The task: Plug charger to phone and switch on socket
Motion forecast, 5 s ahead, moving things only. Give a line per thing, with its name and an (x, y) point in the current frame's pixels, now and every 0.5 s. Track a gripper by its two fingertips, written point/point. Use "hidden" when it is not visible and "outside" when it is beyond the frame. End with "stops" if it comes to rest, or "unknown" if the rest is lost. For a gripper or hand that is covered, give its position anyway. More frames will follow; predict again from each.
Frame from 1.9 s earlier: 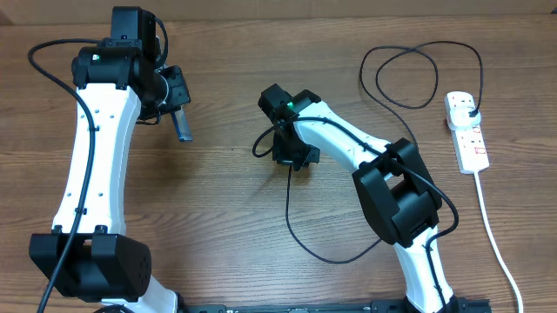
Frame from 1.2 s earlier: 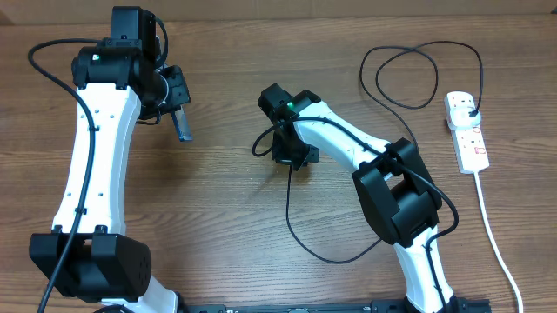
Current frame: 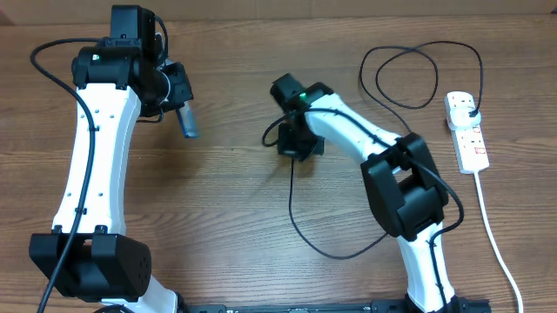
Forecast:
blue Galaxy smartphone: (179, 99) (208, 72) (229, 49) (219, 55) (188, 77) (181, 82) stops
robot's left gripper: (182, 98)/(183, 98) (222, 50)/(223, 50) (237, 40)/(238, 40) (232, 50)/(232, 50) (185, 77)/(186, 77) (181, 81)/(182, 80) stops
robot's right gripper: (296, 153)/(296, 153) (289, 129)/(289, 129) (276, 124)/(276, 124) (272, 136)/(287, 133) (269, 142)/(305, 138) (253, 125)/(281, 123) (267, 147)/(293, 145) (264, 139)/(280, 138) (268, 150)/(272, 149) (286, 171)/(286, 171) (292, 185)/(307, 183)

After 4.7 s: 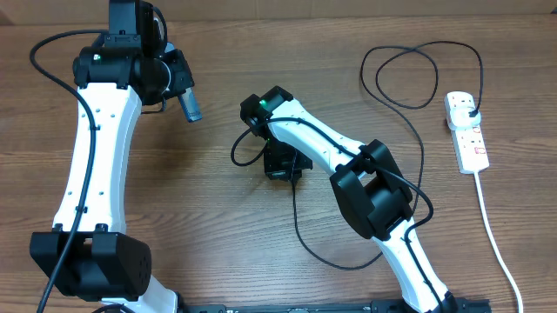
blue Galaxy smartphone: (181, 83) (181, 83) (181, 83) (181, 83) (182, 83) (183, 83) (183, 83) (183, 83) (183, 83) (186, 80) (204, 61)
robot's left gripper: (180, 83)/(182, 82) (180, 82)/(181, 81) (180, 82)/(181, 82) (180, 83)/(181, 82) (181, 84)/(182, 84) (182, 84)/(183, 84) (182, 84)/(183, 84) (182, 84)/(183, 84) (182, 84)/(183, 84) (182, 84)/(183, 84) (190, 74)/(191, 74)
robot's right gripper: (296, 181)/(296, 181) (287, 186)/(312, 182) (282, 178)/(300, 175) (291, 164)/(317, 161) (277, 173)/(305, 169) (282, 179)/(303, 177) (288, 175)/(303, 174) (294, 174)/(300, 174) (295, 174)/(298, 174) (295, 173)/(295, 173) (283, 167)/(283, 167)

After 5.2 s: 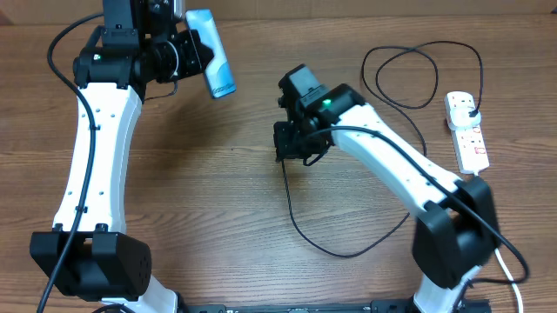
blue Galaxy smartphone: (211, 53) (235, 44) (251, 43) (257, 44) (258, 44) (258, 44) (258, 41) stops
black charger cable: (387, 142) (382, 137) (379, 133) (382, 130) (379, 129) stops
robot's left gripper: (211, 53)/(212, 53) (238, 46)/(239, 46) (253, 44)/(253, 44) (256, 45)/(256, 46) (257, 43)/(257, 43) (257, 42)/(257, 42) stops
robot's right gripper: (282, 153)/(282, 153) (276, 139)/(276, 139) (266, 138)/(266, 138) (276, 123)/(276, 123) (269, 121)/(269, 121) (268, 118)/(268, 118) (266, 119)/(266, 119) (266, 119)/(266, 119) (265, 117)/(265, 117) stops

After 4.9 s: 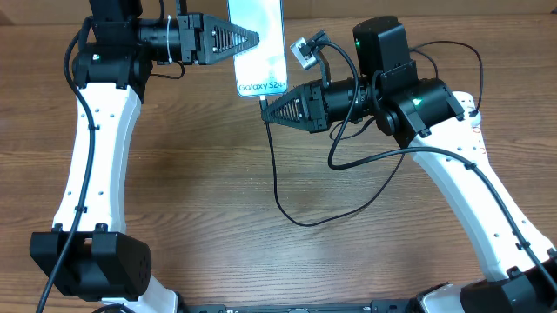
blue Galaxy smartphone: (258, 39) (257, 37) (257, 35) (256, 33) (256, 31) stops
robot's left gripper: (256, 38)/(256, 38) (255, 37)/(255, 37) (255, 32)/(255, 32) (254, 30)/(254, 30) (254, 28)/(254, 28) stops
robot's right gripper: (266, 115)/(266, 115) (265, 112)/(265, 112) (265, 108)/(265, 108) (265, 107)/(265, 107) (265, 105)/(265, 105) (265, 106)/(265, 106) (265, 104)/(265, 104) (274, 95)/(274, 95) (267, 104)/(267, 104) stops

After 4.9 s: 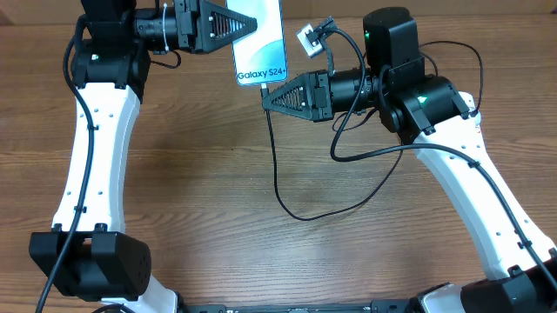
blue Galaxy smartphone: (257, 28) (257, 28) (254, 26) (257, 41) (264, 86) (274, 127) (268, 136) stops
black charger cable: (378, 123) (377, 123) (376, 122) (376, 125) (375, 138) (376, 150) stops
robot's left gripper: (254, 24)/(254, 24) (254, 24)/(254, 24) (252, 23)/(252, 23) (253, 26)/(253, 26) (256, 90)/(257, 90) (275, 127)/(275, 127) (269, 134)/(270, 134) (255, 140)/(267, 136) (235, 141)/(268, 134) (186, 73)/(232, 67) (177, 71)/(225, 65)
robot's right gripper: (266, 104)/(266, 104) (265, 100)/(265, 100) (263, 98)/(263, 98) (261, 107)/(272, 103) (301, 116)/(335, 123) (322, 128)/(365, 136) (329, 130)/(374, 137) (331, 132)/(375, 139) (356, 121)/(403, 132) (435, 101)/(473, 127) (503, 102)/(540, 132)

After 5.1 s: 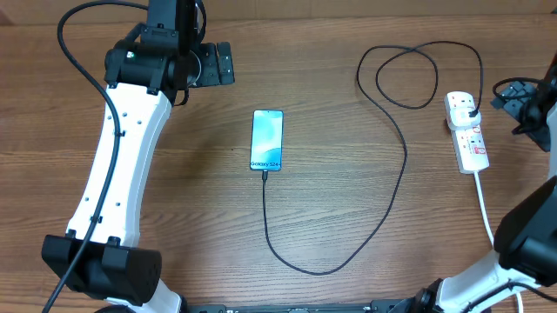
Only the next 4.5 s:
robot's right gripper: (505, 105)/(541, 135) (493, 121)/(527, 149) (490, 125)/(522, 153) (483, 126)/(514, 154) (483, 128)/(512, 157) (481, 128)/(510, 156) stops

